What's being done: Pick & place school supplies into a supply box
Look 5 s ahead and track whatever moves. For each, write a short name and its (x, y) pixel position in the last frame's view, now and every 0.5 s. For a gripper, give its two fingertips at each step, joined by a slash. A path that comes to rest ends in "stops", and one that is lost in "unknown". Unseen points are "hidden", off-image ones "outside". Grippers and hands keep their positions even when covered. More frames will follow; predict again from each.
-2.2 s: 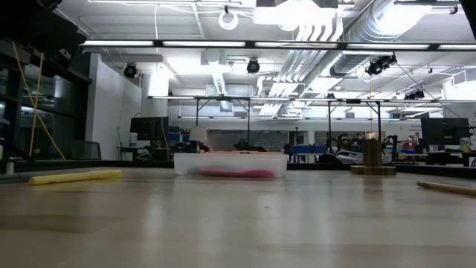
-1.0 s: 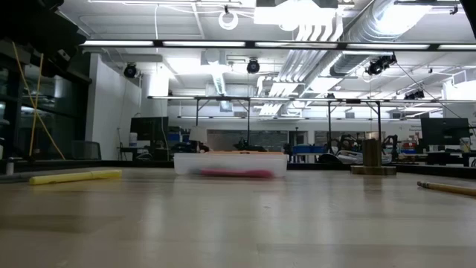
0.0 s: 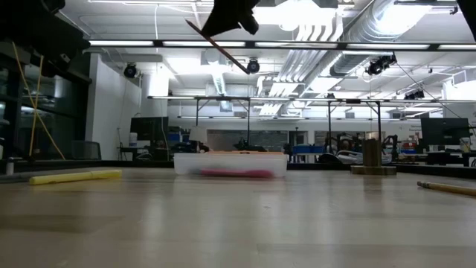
red pencil: (217, 47) (228, 59) (230, 82) (232, 104) (236, 121) (237, 122) (237, 133) (237, 157) (237, 164) hidden hidden
robot's right gripper: (202, 34)/(203, 34) (213, 49)/(213, 49) (216, 74)/(216, 74) (213, 97)/(213, 97) (217, 116)/(217, 116) (218, 117)/(218, 117) (215, 126)/(215, 126) (217, 153)/(217, 153) (219, 154)/(219, 154) (218, 163)/(219, 163) (214, 157)/(217, 158)

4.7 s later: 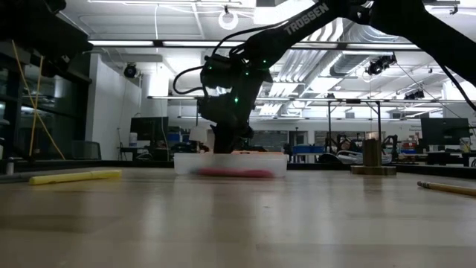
robot's right gripper: (215, 162)/(216, 162) (213, 148)/(218, 150) (238, 112)/(244, 117) (251, 79)/(257, 87) (278, 75)/(284, 83) (294, 67)/(302, 76) (319, 67)/(331, 72) (343, 62)/(361, 64) (360, 53)/(378, 56) (361, 52)/(377, 56) (440, 70)/(462, 71)

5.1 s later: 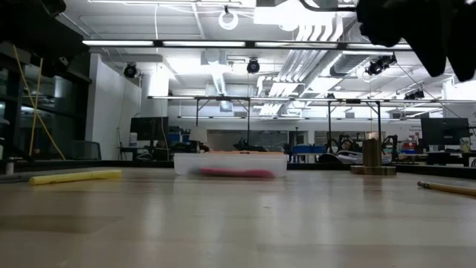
robot's right gripper: (443, 77)/(467, 78) (452, 136)/outside (445, 160)/outside (412, 153)/(443, 163) (431, 153)/(465, 163) (435, 159)/(469, 167) (454, 195)/outside (450, 209)/outside (452, 209)/outside (449, 210)/outside (458, 209)/outside

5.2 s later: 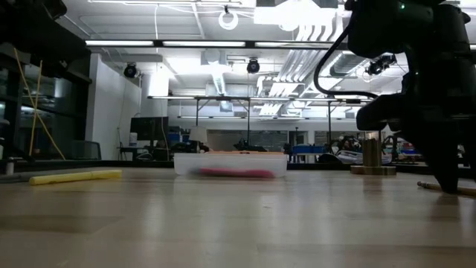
yellow pencil: (455, 189) (464, 190) (469, 188) (445, 156) (383, 108) (317, 84) (280, 78) (248, 69) (240, 69) (232, 95) (236, 98)
robot's right gripper: (459, 207)/outside (473, 206)/outside outside (436, 161)/(436, 161) (341, 102)/(341, 102) (296, 77)/(296, 77) (270, 71)/(270, 71) (235, 53)/(235, 53) (230, 53)/(230, 53) (219, 78)/(219, 78) (221, 81)/(221, 81)

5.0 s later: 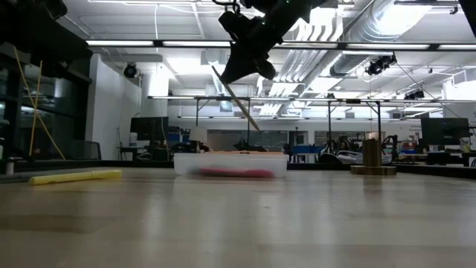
yellow pencil: (236, 98) (236, 103) (233, 122) (232, 142) (234, 156) hidden hidden hidden hidden hidden hidden
robot's left gripper: (93, 56)/(87, 46) (93, 56)/(87, 46) (94, 56)/(88, 47) (94, 56)/(88, 47) (95, 57)/(90, 48) (95, 57)/(90, 48) (97, 50)/(92, 39) (93, 53)/(87, 40) (86, 84)/(84, 70) (81, 128)/(83, 118) (82, 150)/(84, 142)
robot's right gripper: (221, 81)/(221, 81) (221, 82)/(221, 82) (214, 106)/(214, 106) (218, 137)/(218, 137) (220, 154)/(220, 154) (218, 155)/(218, 155) (214, 146)/(217, 147) (189, 98)/(193, 101) (186, 86)/(189, 91) (218, 87)/(219, 94) (225, 51)/(228, 56)

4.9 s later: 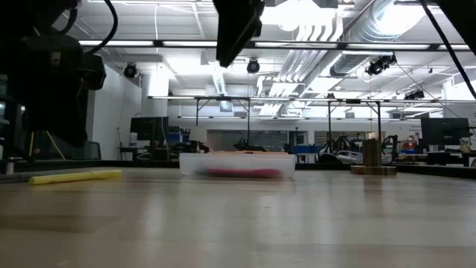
yellow highlighter: (76, 177) (76, 177) (76, 177) (76, 177) (77, 177) (80, 177) (83, 176) (86, 176) (96, 166) (117, 141) (134, 82)
robot's left gripper: (82, 147)/(85, 139) (81, 158)/(85, 153) (86, 157)/(90, 152) (91, 154)/(95, 149) (85, 169)/(90, 166) (91, 175)/(97, 171) (95, 182)/(102, 179) (99, 187)/(105, 186) (116, 177)/(117, 177) (132, 151)/(133, 151) (144, 87)/(145, 87)
robot's right gripper: (224, 62)/(226, 66) (235, 42)/(240, 46) (264, 28)/(269, 36) (309, 14)/(311, 26) (342, 11)/(339, 26) (343, 13)/(340, 27) (343, 13)/(340, 28) (342, 16)/(339, 30) stops

